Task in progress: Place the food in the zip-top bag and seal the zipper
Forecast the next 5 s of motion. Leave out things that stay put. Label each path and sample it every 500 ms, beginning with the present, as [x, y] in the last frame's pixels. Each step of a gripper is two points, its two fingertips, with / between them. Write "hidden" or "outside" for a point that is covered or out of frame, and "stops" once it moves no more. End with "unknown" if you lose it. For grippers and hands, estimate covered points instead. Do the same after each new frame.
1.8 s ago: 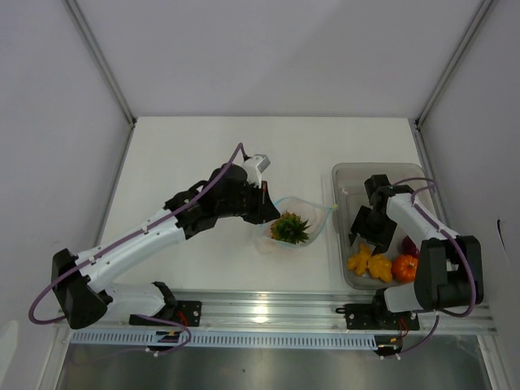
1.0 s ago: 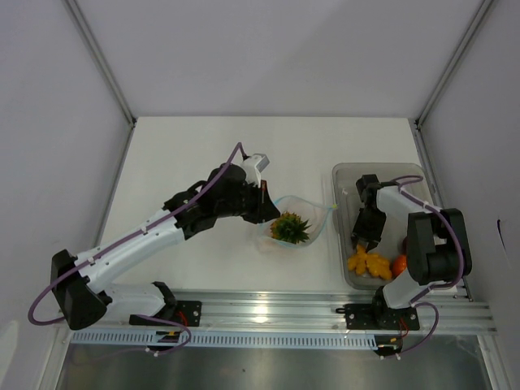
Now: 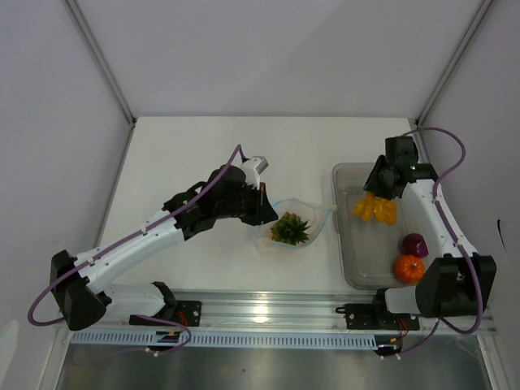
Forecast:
clear zip-top bag with blue zipper: [291, 225] [291, 224] [291, 224] [292, 224] [291, 223] [289, 222] [285, 220] [281, 218] [279, 220] [277, 222] [275, 223]
yellow toy ginger root: [375, 208] [348, 193] [314, 201] [285, 212] [289, 213] [293, 209] [293, 202] [285, 202] [280, 208] [275, 214] [270, 220]
robot's left gripper: [277, 216]/[277, 216] [278, 215]/[278, 215] [278, 215]/[278, 215] [281, 210]/[281, 210] [282, 211]/[282, 211] [281, 211]/[281, 211] [275, 216]/[275, 216] [267, 211]/[267, 211] [265, 209]/[265, 209] stops
robot's right gripper: [367, 189]/[375, 193] [345, 169]/[353, 171] [312, 179]/[317, 180] [284, 188]/[291, 189] [300, 194]/[308, 195] [296, 190]/[304, 190] [283, 194]/[291, 192] [275, 194]/[284, 191] [268, 189]/[275, 184] [259, 212]/[264, 206] [259, 220]/[263, 213]

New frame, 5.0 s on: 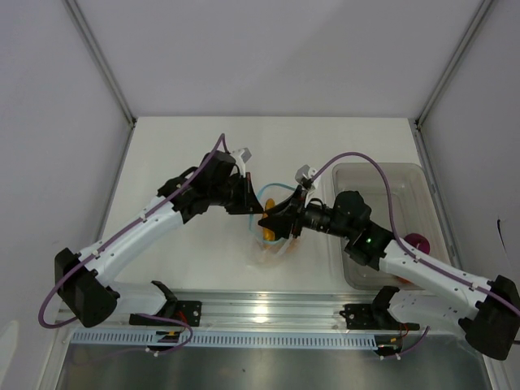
toy pineapple: [284, 236] [284, 237] [284, 238] [283, 238] [277, 233] stops
yellow toy ginger root: [270, 220] [270, 228] [270, 236] [269, 241] [263, 235] [261, 236] [260, 239] stops
purple toy onion: [416, 245] [416, 245] [416, 245] [416, 245] [416, 245] [416, 245] [416, 245] [416, 245] [414, 245] [404, 224] [337, 192]
robot's right gripper: [259, 220]/[263, 213] [254, 225]/[256, 219] [253, 231]/[255, 225] [254, 227]/[265, 214] [322, 179]/[347, 184] [397, 201]/[419, 225] [404, 230]/[421, 255] [411, 231]/[425, 257] [407, 236]/[420, 259] [405, 225]/[419, 246] [327, 178]/[349, 184]

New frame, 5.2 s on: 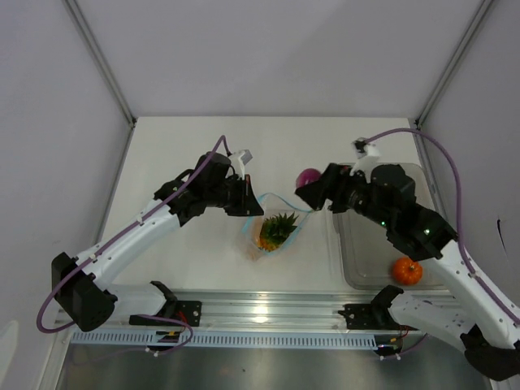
purple toy onion: [310, 181] [259, 219] [262, 230] [270, 238] stops
orange toy pumpkin: [407, 271] [407, 271] [407, 271] [407, 271] [407, 271] [407, 271] [407, 271] [406, 269] [404, 249] [352, 207] [285, 206]
robot's right gripper: [297, 190]/[317, 189] [251, 232]/[271, 223] [252, 242]/[274, 230] [254, 223]/[280, 212] [365, 173]/[393, 191] [407, 226]/[427, 251] [404, 245]/[419, 272] [402, 255]/[413, 281] [399, 252]/[409, 276] [352, 187]/[372, 204] [261, 217]/[280, 207]

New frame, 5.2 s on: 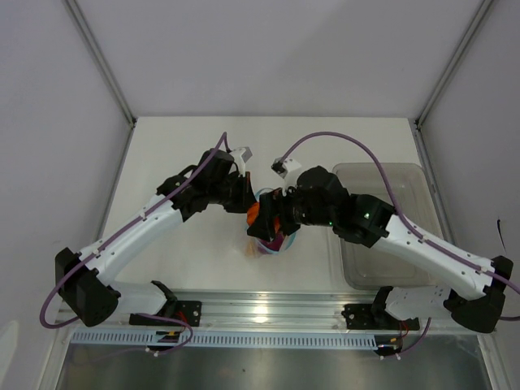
clear zip-top bag with blue zipper: [275, 222] [275, 222] [275, 222] [275, 222] [275, 221] [274, 221] [269, 221] [273, 219] [276, 222] [279, 233] [274, 244]
toy pineapple: [275, 225] [275, 225] [275, 225] [276, 224] [276, 223] [276, 223] [279, 223] [285, 219] [284, 223] [281, 231] [279, 240]
yellow toy ginger root: [257, 236] [257, 236] [257, 236] [257, 236] [257, 236] [257, 236] [259, 231] [267, 228] [266, 239] [265, 257] [260, 269]
purple toy onion: [271, 241] [271, 241] [271, 241] [268, 241] [267, 242] [267, 243] [264, 245] [271, 242] [273, 248] [275, 259] [269, 271]
orange toy pumpkin: [263, 217] [267, 223] [271, 229] [272, 235] [273, 237] [272, 238] [266, 240] [273, 236] [275, 242] [277, 254] [271, 265]
robot's left gripper: [260, 209]/[260, 209] [260, 209]/[260, 209] [260, 209]/[260, 209] [260, 209]/[260, 209] [261, 209]/[261, 209] [262, 209]/[262, 209] [258, 211]/[258, 211] [258, 226]/[258, 226] [266, 224]/[266, 224] [271, 229]/[271, 229] [272, 238]/[272, 238]
robot's right gripper: [250, 229]/[270, 218] [255, 236]/[278, 226] [254, 229]/[282, 217] [264, 205]/[295, 199] [298, 223]/[309, 225] [289, 228]/[289, 228] [285, 229]/[285, 229] [298, 232]/[298, 232] [295, 231]/[295, 231] [291, 226]/[291, 226] [288, 237]/[288, 237]

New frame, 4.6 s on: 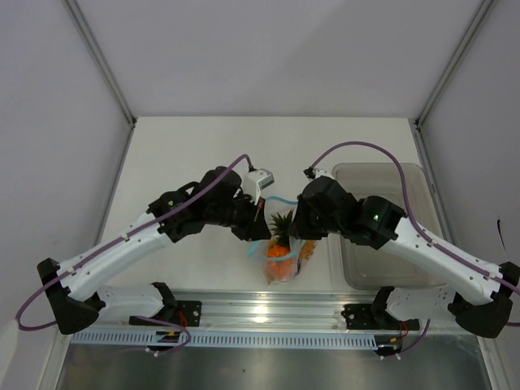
clear zip-top bag with blue zipper: [281, 241] [272, 245] [274, 246] [275, 247] [275, 247] [274, 245] [272, 245] [263, 256] [259, 261] [256, 266] [254, 268]
toy pineapple: [284, 236] [277, 241] [279, 242] [280, 243] [281, 242] [280, 237] [276, 235] [268, 246] [265, 251] [262, 254] [262, 255]
yellow toy ginger root: [274, 265] [255, 270] [259, 270] [263, 270] [265, 269] [264, 269] [261, 273] [253, 289] [247, 296] [242, 302] [240, 302]
purple toy onion: [282, 268] [265, 272] [268, 270] [272, 268] [274, 266] [273, 265] [270, 269] [263, 283] [259, 290] [255, 296] [254, 297]
orange toy pumpkin: [279, 262] [268, 266] [269, 264] [271, 262] [271, 259] [270, 257] [267, 260] [261, 270] [256, 275] [252, 279] [250, 281]
robot's left gripper: [271, 235]/[271, 235] [272, 237]/[273, 238] [266, 232]/[278, 248] [266, 235]/[278, 257] [267, 237]/[278, 255] [269, 240]/[269, 240] [265, 247]/[265, 247] [259, 251]/[259, 251] [254, 255]/[254, 255] [252, 259]/[252, 259] [252, 260]/[252, 260]
robot's right gripper: [290, 230]/[290, 230] [286, 237]/[286, 237] [287, 231]/[287, 231] [280, 228]/[280, 228] [280, 224]/[280, 224] [277, 218]/[305, 223] [298, 221]/[320, 214] [294, 217]/[306, 204] [290, 224]/[293, 207] [283, 228]/[280, 211] [272, 225]/[271, 222]

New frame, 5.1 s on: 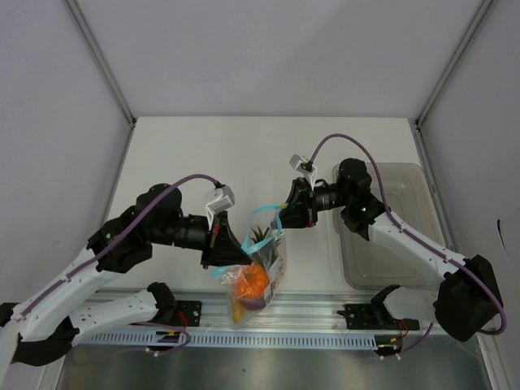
clear zip-top bag with blue zipper: [254, 268] [262, 251] [263, 244] [257, 253] [259, 255] [260, 256] [260, 257] [260, 259] [259, 261] [256, 264] [255, 266]
toy pineapple: [262, 255] [273, 244] [279, 244] [282, 260] [284, 261] [287, 262] [288, 263] [289, 264] [288, 265] [284, 267] [282, 267]
yellow toy ginger root: [240, 302] [250, 263] [253, 246] hidden hidden hidden hidden hidden hidden hidden hidden
purple toy onion: [253, 297] [258, 274] [259, 263] [257, 273] [259, 275] [261, 276] [261, 278] [261, 280] [260, 282] stops
orange toy pumpkin: [250, 281] [250, 265] [246, 258] [242, 262] [243, 264] [245, 266] [245, 268] [245, 270] [244, 273] [241, 277] [242, 279]
robot's left gripper: [252, 260]/[252, 260] [246, 244]/[247, 245] [234, 216]/[252, 232] [283, 213]/[289, 226] [289, 218]/[291, 224] [292, 225]/[292, 225] [292, 227]/[292, 227] [287, 223]/[290, 232] [287, 225]/[290, 234] [290, 236]/[291, 240] [289, 237]/[289, 237]
robot's right gripper: [271, 225]/[271, 224] [278, 218]/[278, 218] [283, 227]/[283, 227] [279, 238]/[279, 238] [280, 241]/[280, 241] [280, 242]/[280, 242] [280, 243]/[280, 243] [280, 244]/[280, 244] [280, 246]/[280, 246] stops

